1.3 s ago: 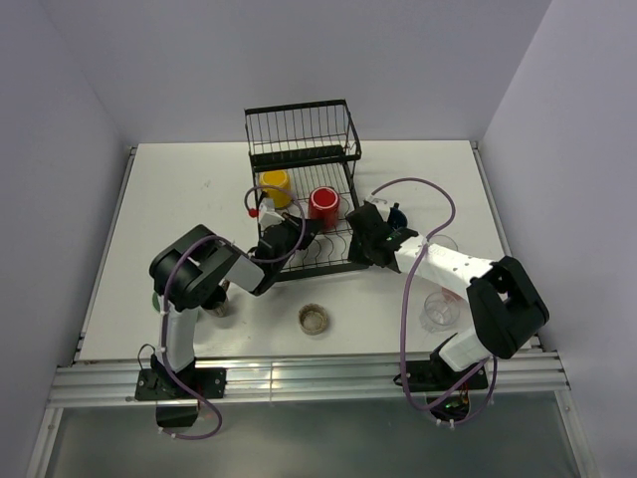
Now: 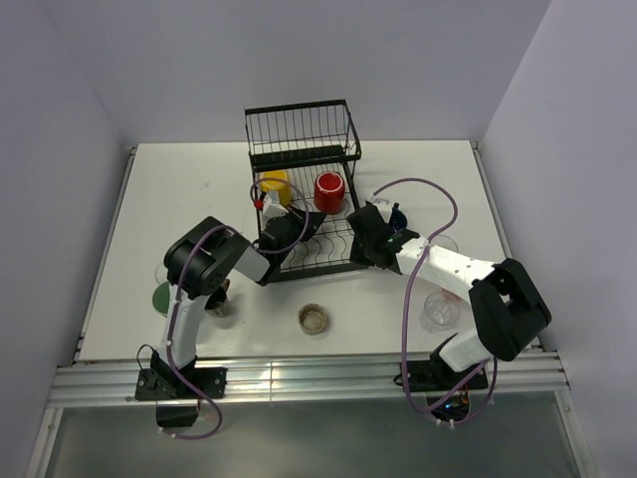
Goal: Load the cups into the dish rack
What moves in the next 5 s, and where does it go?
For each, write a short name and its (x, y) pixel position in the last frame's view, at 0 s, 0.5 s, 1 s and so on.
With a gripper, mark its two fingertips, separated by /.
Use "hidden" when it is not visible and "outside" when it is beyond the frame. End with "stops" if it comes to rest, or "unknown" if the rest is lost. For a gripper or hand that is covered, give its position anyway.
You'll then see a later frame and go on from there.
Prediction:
dark blue mug: (388, 230) (388, 230) (388, 230) (388, 230) (388, 230) (389, 230) (393, 229) (402, 213) (366, 214) (345, 213) (325, 212)
robot's left gripper: (325, 214)/(325, 214) (321, 217)/(322, 216) (282, 221)/(295, 213) (258, 233)/(278, 225) (256, 236)/(277, 229) (255, 236)/(276, 229) (255, 236)/(276, 229) (254, 236)/(280, 228) (274, 224)/(293, 222) (294, 218)/(306, 223) (301, 212)/(309, 219)
robot's right gripper: (357, 256)/(357, 256) (358, 256)/(358, 256) (362, 240)/(363, 240) (378, 216)/(389, 219) (373, 212)/(386, 215) (373, 220)/(384, 223) (380, 220)/(381, 221) (392, 203)/(393, 203) (364, 203)/(365, 204) (328, 207)/(329, 207) (319, 207)/(319, 207)

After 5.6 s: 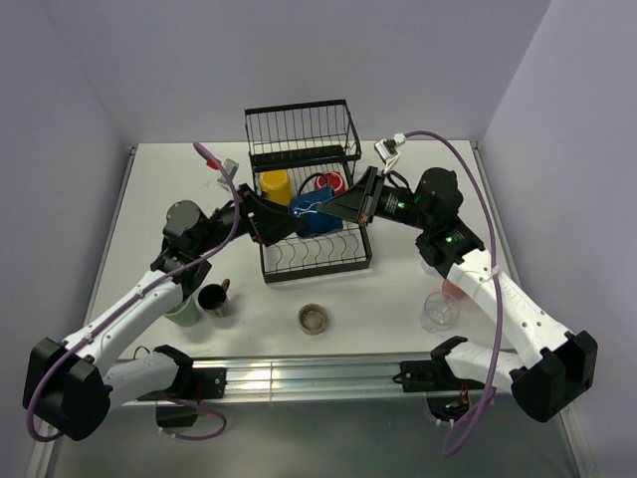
dark blue mug: (316, 212) (313, 213) (312, 214) (310, 220) (304, 227) (288, 224) (287, 233) (291, 244) stops
robot's left gripper: (297, 211)/(306, 220) (298, 208)/(304, 222) (300, 209)/(304, 224) (299, 218)/(304, 229) (288, 229)/(302, 232) (268, 221)/(294, 218) (269, 233)/(299, 233) (275, 238)/(305, 240) stops
robot's right gripper: (317, 206)/(317, 207) (316, 207)/(316, 207) (316, 209)/(316, 209) (315, 213)/(315, 213) (320, 206)/(326, 207) (353, 191)/(365, 196) (363, 196)/(376, 200) stops

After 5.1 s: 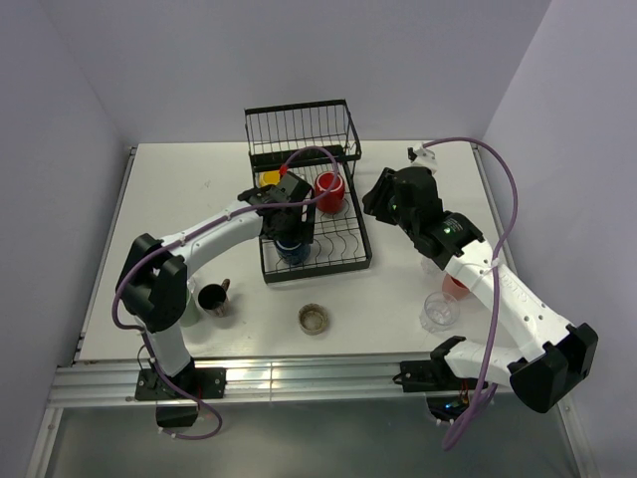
robot's left gripper: (278, 238)/(307, 241) (279, 237)/(309, 239) (283, 236)/(312, 240) (281, 236)/(312, 239) (281, 235)/(313, 238) (281, 235)/(314, 238) (281, 235)/(314, 238) (280, 233)/(313, 237) (278, 232)/(312, 235) (272, 216)/(307, 218) (248, 209)/(286, 207)
robot's right gripper: (365, 198)/(378, 202) (366, 198)/(380, 203) (366, 200)/(383, 206) (364, 201)/(384, 207) (362, 201)/(386, 208) (361, 201)/(386, 208) (361, 201)/(387, 209) (362, 204)/(389, 211) (362, 205)/(389, 212) (359, 207)/(382, 213) (326, 241)/(326, 241)

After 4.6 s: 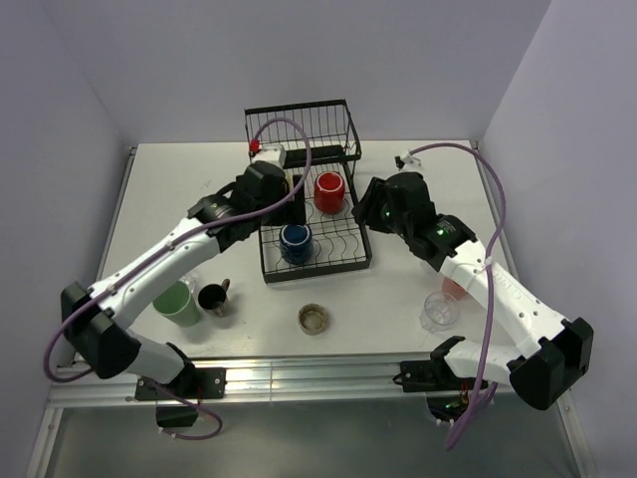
dark blue mug: (296, 244) (296, 243) (296, 243) (296, 243) (296, 243) (296, 242) (295, 241) (295, 239) (293, 236) (291, 231) (290, 225)
robot's left gripper: (267, 209)/(303, 210) (245, 212)/(282, 211) (240, 217)/(277, 216) (238, 219)/(276, 217) (235, 218)/(272, 216) (233, 218)/(270, 215) (230, 220)/(267, 217) (228, 219)/(265, 216) stops
robot's right gripper: (353, 210)/(369, 214) (317, 243)/(317, 243) (301, 247)/(301, 247) (298, 255)/(298, 255) (293, 261)/(293, 261) (293, 262)/(293, 262) (292, 256)/(292, 256) (294, 254)/(294, 254) (293, 251)/(293, 251) (289, 246)/(289, 246) (287, 238)/(287, 238)

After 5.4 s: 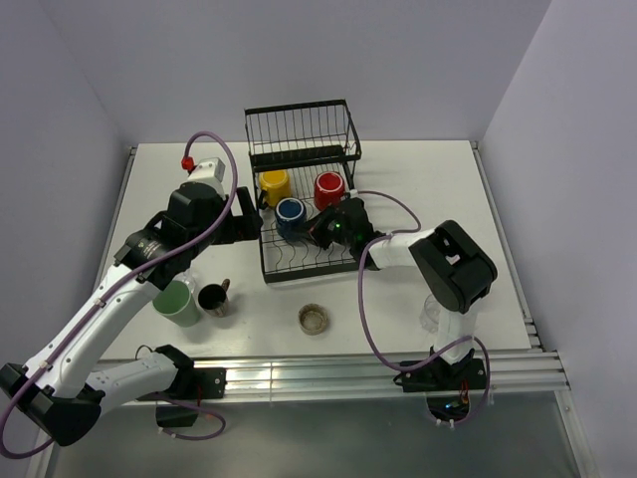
dark blue mug: (291, 219) (291, 218) (291, 218) (291, 217) (291, 215) (291, 213) (292, 210) (293, 206) (294, 204) (296, 200) (298, 195)
yellow mug: (274, 188) (274, 187) (274, 187) (274, 186) (273, 185) (272, 183) (272, 181) (271, 179) stops
robot's right gripper: (293, 229)/(293, 229) (292, 228)/(292, 228) (283, 232)/(283, 232) (275, 230)/(275, 230) (276, 225)/(276, 225) (279, 222)/(279, 222) (282, 220)/(282, 220) (286, 218)/(286, 218) (288, 214)/(288, 214) (291, 214)/(291, 214) (293, 205)/(293, 205)

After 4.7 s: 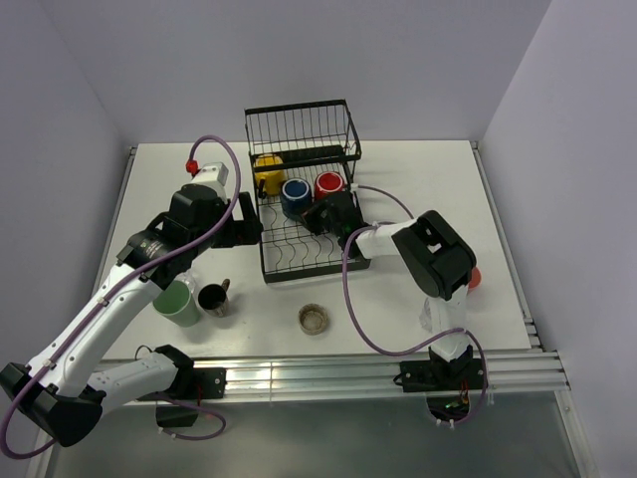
robot's left gripper: (224, 228)/(261, 226) (224, 227)/(260, 226) (225, 228)/(261, 226) (225, 229)/(261, 227) (220, 232)/(257, 229) (189, 258)/(227, 245) (173, 290)/(209, 270) (173, 298)/(207, 276) (175, 299)/(209, 278) (180, 293)/(205, 276) (186, 294)/(200, 284)
robot's right gripper: (292, 211)/(292, 211) (294, 203)/(294, 203) (295, 202)/(295, 202) (296, 202)/(296, 202) (293, 202)/(293, 202) (286, 212)/(287, 213) (283, 221)/(287, 222) (283, 223)/(287, 225) stops

